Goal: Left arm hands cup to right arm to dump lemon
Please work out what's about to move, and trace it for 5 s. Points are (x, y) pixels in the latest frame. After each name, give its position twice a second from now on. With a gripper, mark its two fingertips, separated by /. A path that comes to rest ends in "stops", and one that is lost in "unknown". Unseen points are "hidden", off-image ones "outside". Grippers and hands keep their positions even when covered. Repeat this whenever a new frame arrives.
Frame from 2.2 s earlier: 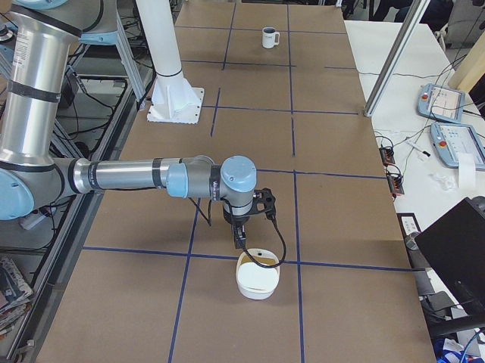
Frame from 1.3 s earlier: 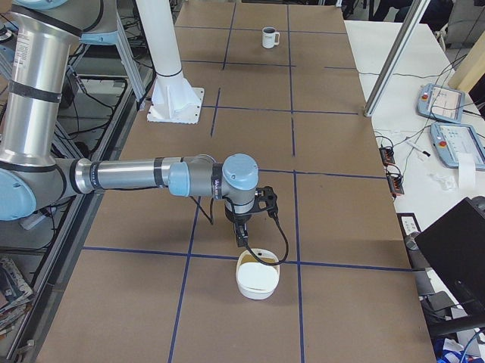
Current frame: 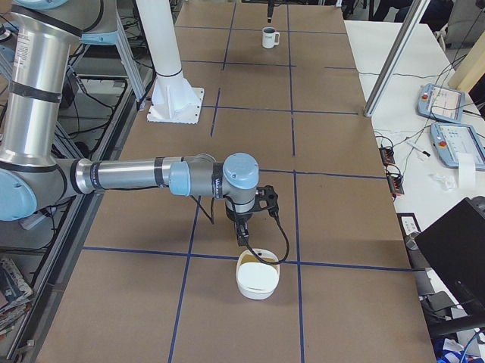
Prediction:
white mug: (270, 38) (270, 38) (270, 38) (271, 36) (273, 42) (275, 48) (276, 56) (276, 70) (277, 74) (277, 79) (275, 79)
robot's left gripper: (269, 20)/(268, 27) (269, 32)/(269, 38) (269, 35)/(269, 39) (269, 36)/(269, 36) (273, 35)/(273, 35) (278, 37)/(278, 37) (274, 54)/(274, 54) (273, 67)/(273, 67) (274, 73)/(275, 73) stops
robot's right gripper: (237, 216)/(241, 241) (236, 216)/(241, 241) (236, 216)/(241, 241) (237, 216)/(242, 241) (244, 209)/(251, 234) (264, 185)/(278, 205) (273, 155)/(290, 169) (277, 117)/(293, 130) (272, 86)/(286, 95) (262, 75)/(275, 82) (260, 73)/(272, 81)

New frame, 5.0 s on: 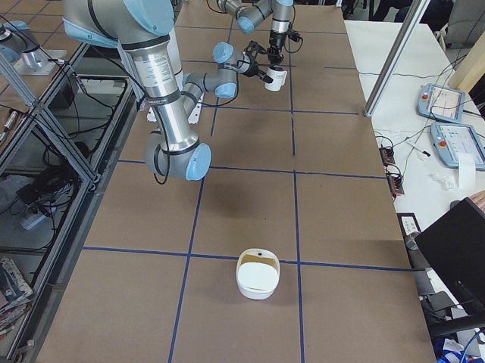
white mug: (275, 79) (272, 77) (269, 76) (266, 76) (265, 76) (265, 77) (265, 77) (265, 77) (265, 78) (270, 88) (275, 99)
robot's left gripper: (272, 74)/(272, 74) (268, 72)/(268, 72) (266, 71)/(266, 72) (262, 71)/(262, 72) (260, 71)/(261, 71) (260, 71)/(260, 71) (259, 70)/(260, 71) (260, 58)/(268, 62) (266, 51)/(273, 55) (270, 48)/(270, 53) (270, 44)/(269, 50)
robot's right gripper: (260, 73)/(272, 81) (260, 73)/(272, 82) (259, 74)/(271, 83) (259, 75)/(271, 83) (259, 75)/(271, 83) (259, 76)/(271, 84) (260, 75)/(271, 82) (259, 77)/(269, 84) (259, 77)/(270, 84) (264, 82)/(274, 90) (274, 95)/(282, 106)

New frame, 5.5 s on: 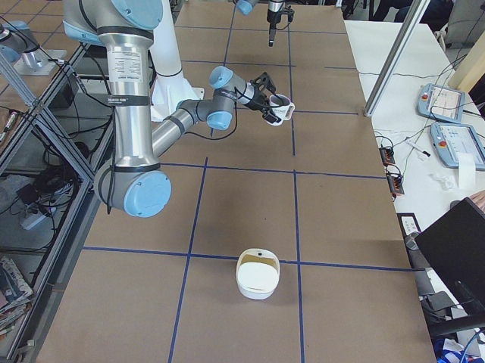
white mug: (280, 110) (269, 142) (259, 174) (255, 192) (254, 203) (255, 213) (263, 213) (267, 215) (268, 217) stops
yellow lemon: hidden hidden (253, 185) (253, 192) (252, 204) (252, 214) hidden hidden hidden hidden hidden
robot's right gripper: (274, 108)/(280, 121) (266, 131)/(272, 147) (255, 166)/(261, 185) (245, 193)/(249, 215) (249, 195)/(250, 217) (256, 200)/(254, 218) (266, 203)/(262, 215) (270, 207)/(265, 213) (272, 213)/(268, 211) stops

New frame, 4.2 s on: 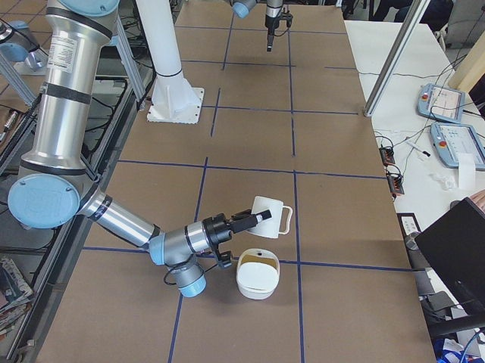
white mug: (269, 217) (269, 218) (269, 219) (268, 222) (267, 226) (265, 229) (270, 215) (275, 197) (281, 178) (290, 152) (286, 126)
robot's right gripper: (272, 213)/(269, 209) (272, 215)/(269, 209) (272, 216)/(269, 209) (273, 216)/(270, 210) (272, 215)/(269, 220) (269, 217)/(267, 231) (268, 216)/(266, 237) (269, 197)/(268, 221) (279, 168)/(281, 193) (288, 146)/(296, 165) (289, 118)/(299, 131)

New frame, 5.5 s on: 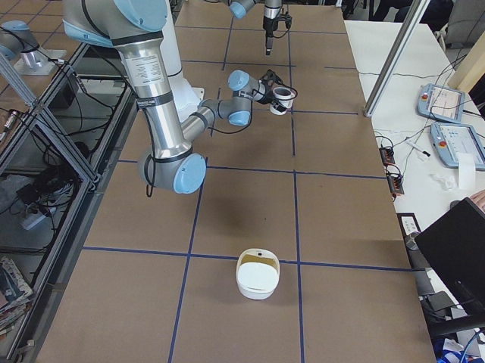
white mug: (282, 101) (273, 91) (271, 87) (271, 84) stops
robot's left gripper: (267, 50)/(267, 58) (266, 51)/(272, 57) (267, 53)/(273, 60) (265, 60)/(271, 67) (263, 65)/(268, 72) (264, 68)/(269, 74) (264, 72)/(269, 77) (265, 75)/(267, 76) stops
robot's right gripper: (276, 100)/(285, 109) (267, 90)/(276, 98) (266, 84)/(274, 92) (266, 81)/(275, 89) (266, 80)/(275, 88) (265, 80)/(274, 87) (265, 79)/(274, 87) (265, 79)/(274, 87) (265, 80)/(273, 88) stops

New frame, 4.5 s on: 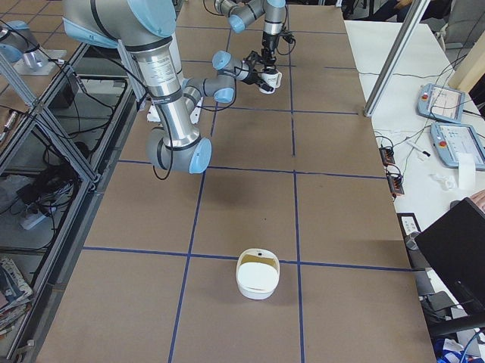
white mug: (270, 81) (270, 81) (270, 81) (270, 81) (277, 73) (283, 63) (275, 46) (270, 39) stops
robot's left gripper: (266, 75)/(266, 76) (266, 75)/(266, 76) (266, 75)/(266, 76) (266, 75)/(267, 76) (274, 72)/(275, 72) (281, 59)/(282, 59) (274, 41)/(274, 42) (268, 32)/(268, 32) (266, 33)/(266, 34) (266, 36)/(266, 37) (268, 35)/(268, 37)
robot's right gripper: (263, 82)/(273, 90) (262, 82)/(271, 90) (262, 82)/(271, 90) (262, 82)/(271, 90) (261, 82)/(271, 90) (261, 80)/(271, 88) (267, 82)/(277, 91) (281, 99)/(290, 109) (291, 119)/(300, 132) (302, 138)/(314, 154) (298, 166)/(312, 184)

